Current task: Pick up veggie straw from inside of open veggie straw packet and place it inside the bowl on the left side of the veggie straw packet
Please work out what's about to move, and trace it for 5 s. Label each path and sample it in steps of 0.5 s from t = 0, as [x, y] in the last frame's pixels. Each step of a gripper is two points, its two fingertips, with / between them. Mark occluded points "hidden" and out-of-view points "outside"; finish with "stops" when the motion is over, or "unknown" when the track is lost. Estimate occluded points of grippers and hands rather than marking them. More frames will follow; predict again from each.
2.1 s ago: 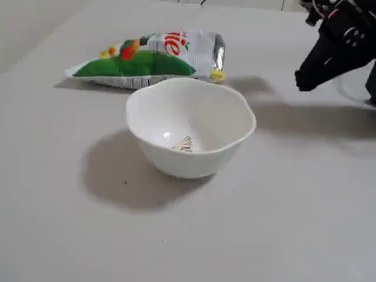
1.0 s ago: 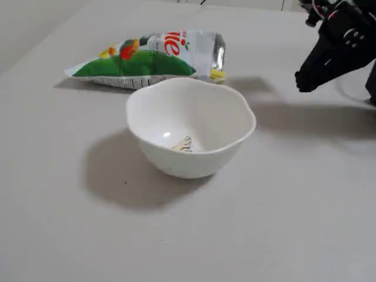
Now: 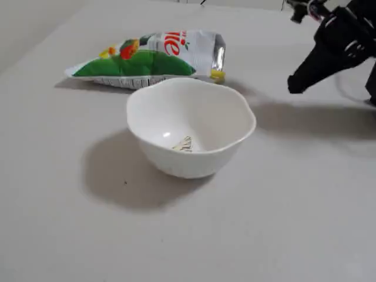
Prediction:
yellow veggie straw: [204, 70] [204, 70] [204, 70] [204, 70] [204, 70] [204, 70] [208, 66] [249, 47] [271, 43] [230, 76] [190, 143]
black gripper: [290, 81]/[293, 90] [252, 66]/[253, 74] [223, 64]/[224, 70] [215, 64]/[215, 74] [216, 65]/[214, 76] [216, 69]/[214, 77] [220, 68]/[219, 74] [258, 47]/[260, 56] [283, 39]/[284, 51] [248, 59]/[251, 70] [221, 91]/[225, 99]

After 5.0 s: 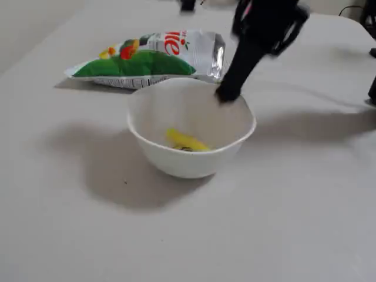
yellow veggie straw: [190, 143] [183, 147] stops
black gripper: [221, 91]/[225, 99] outside [313, 12]/[316, 24] [302, 50]/[307, 62] [298, 65]/[304, 76] stops

